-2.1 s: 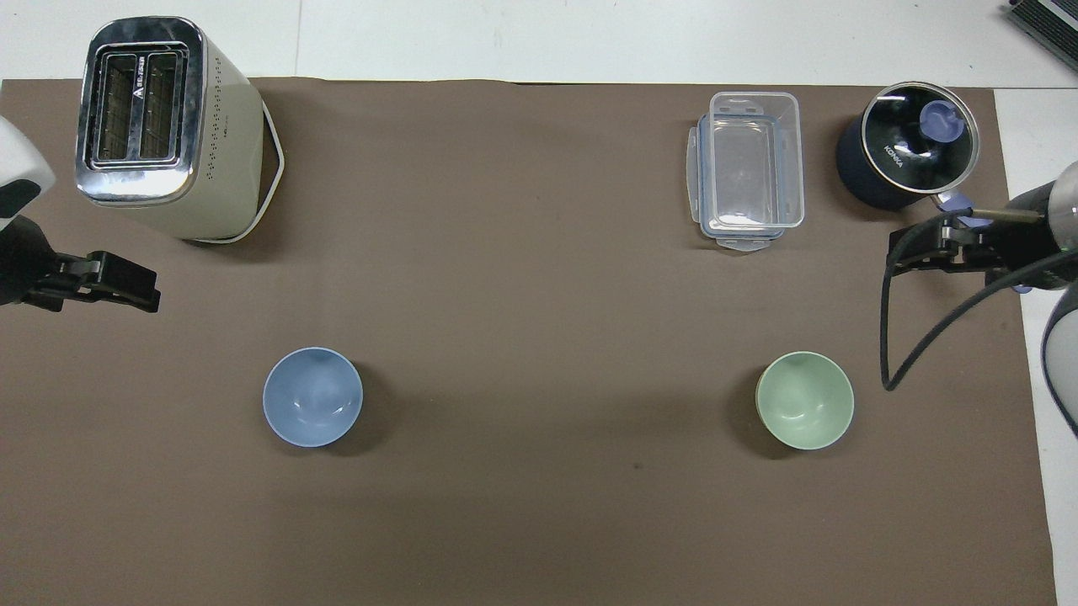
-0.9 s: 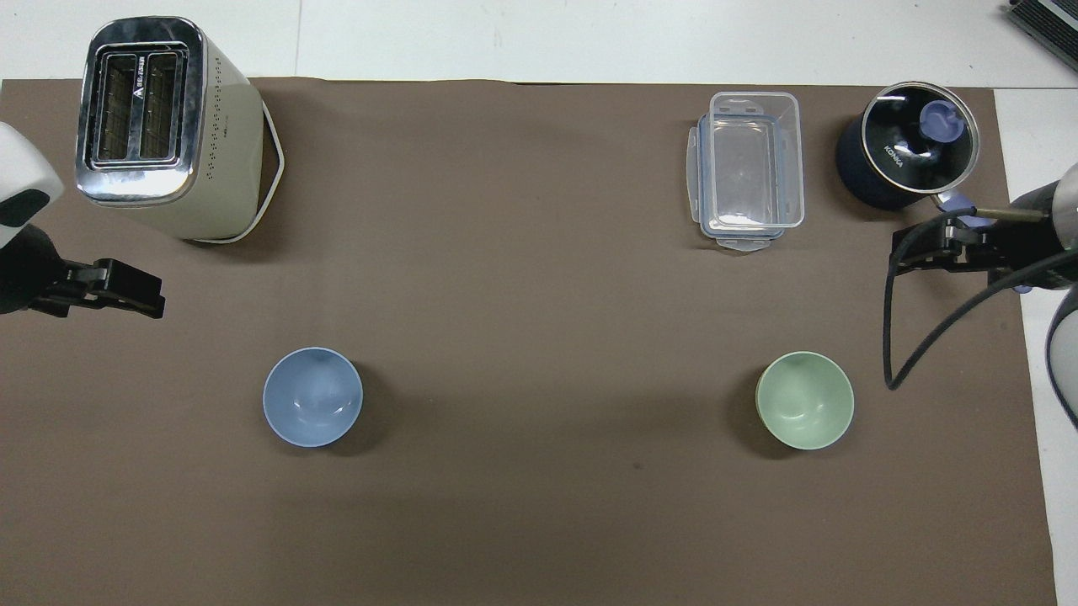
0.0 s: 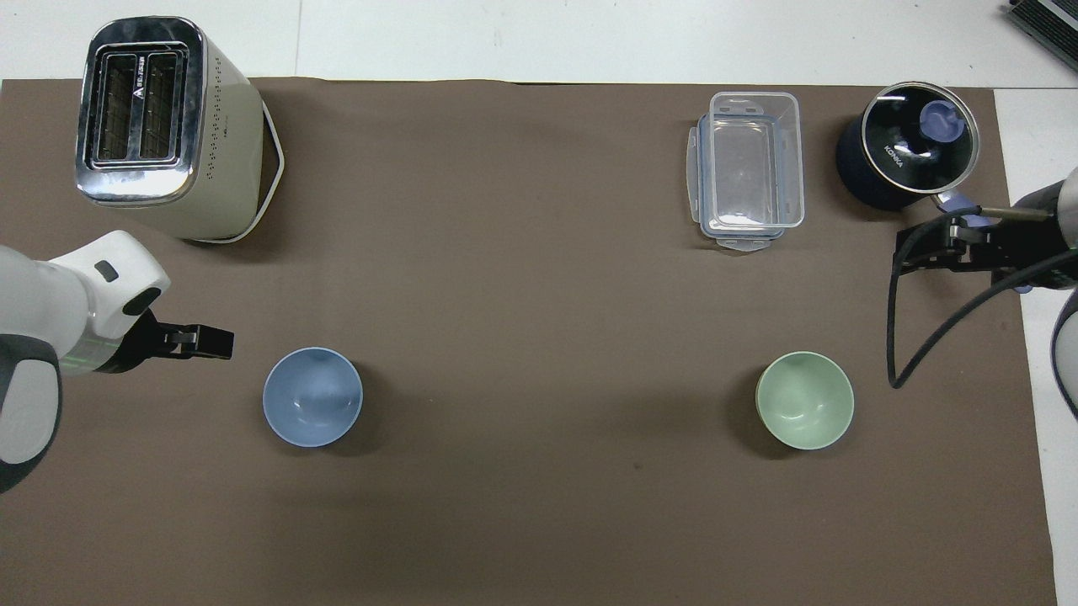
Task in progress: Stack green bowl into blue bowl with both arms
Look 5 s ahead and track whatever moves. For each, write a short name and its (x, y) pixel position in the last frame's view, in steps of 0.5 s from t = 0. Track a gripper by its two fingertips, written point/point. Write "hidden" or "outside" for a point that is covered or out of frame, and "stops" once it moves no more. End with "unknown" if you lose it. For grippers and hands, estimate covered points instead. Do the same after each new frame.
blue bowl: (313, 397) (313, 397) (316, 397) (333, 393) (346, 366) (501, 415) (512, 421) stops
robot's left gripper: (227, 348)/(154, 348) (278, 370)/(215, 371) (308, 376)/(272, 378) (284, 365)/(281, 365) (363, 369)/(361, 369) (461, 405)/(458, 405) (470, 384)/(432, 387) (345, 325)/(277, 329) (189, 312)/(106, 312) (151, 298)/(60, 299) (146, 298)/(56, 300)
robot's right gripper: (994, 278)/(900, 264) (994, 278)/(900, 264) (994, 278)/(901, 264) (995, 278)/(901, 264) (1003, 278)/(909, 263) (1004, 278)/(911, 263) (1004, 277)/(910, 262) (981, 290)/(891, 277) (925, 329)/(851, 320) (881, 371)/(819, 369) (875, 377)/(821, 382)

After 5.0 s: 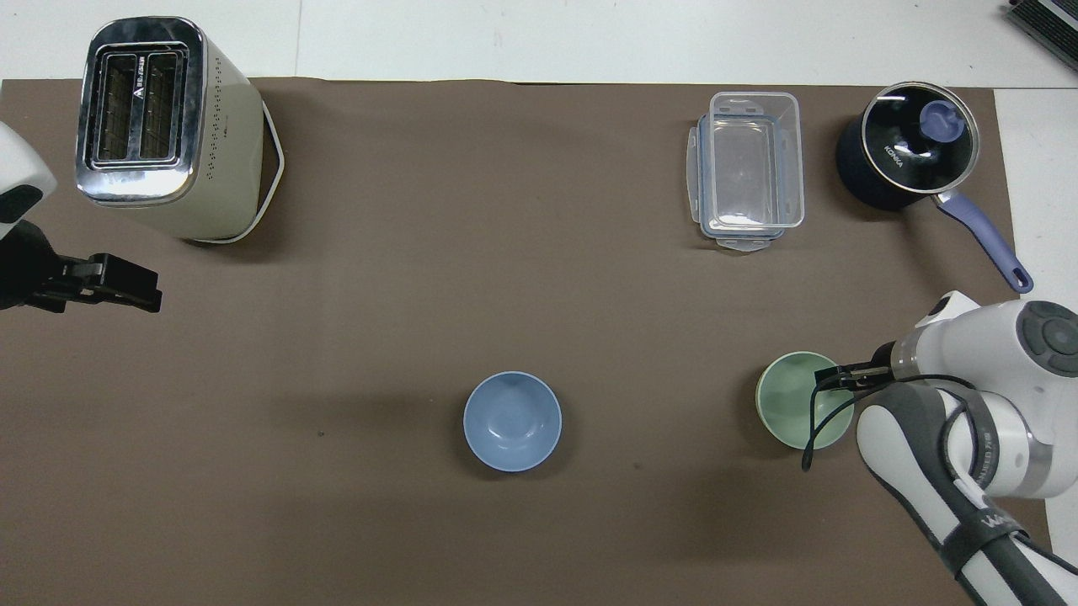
green bowl: (805, 401) (805, 401) (790, 396) (713, 404) (598, 414) (567, 412) (520, 409) (509, 413) (507, 414) (509, 418) (512, 422)
robot's right gripper: (876, 377)/(821, 382) (842, 388)/(833, 389) (821, 393)/(817, 393) (730, 400)/(727, 400) (640, 409)/(637, 409) (576, 413)/(573, 413) (565, 408)/(561, 408) (553, 413)/(550, 413) (553, 413)/(550, 413) (556, 414)/(552, 414) (564, 412)/(546, 412)

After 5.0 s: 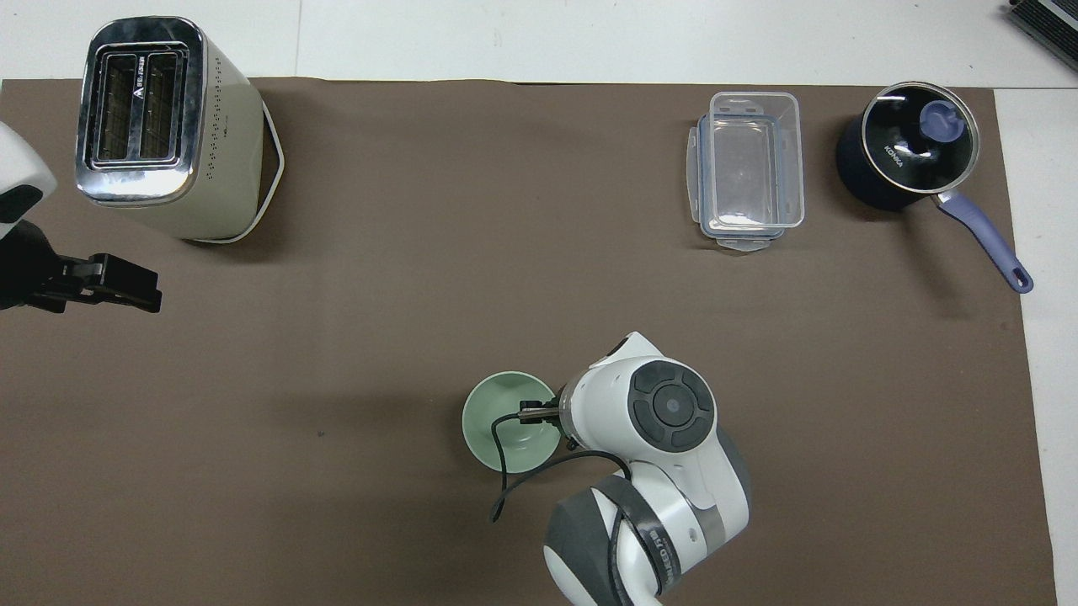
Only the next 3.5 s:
robot's right gripper: (565, 411)/(545, 411) (686, 377)/(618, 372) (876, 309)/(793, 301) (931, 261)/(838, 253) (953, 279)/(860, 269) stops

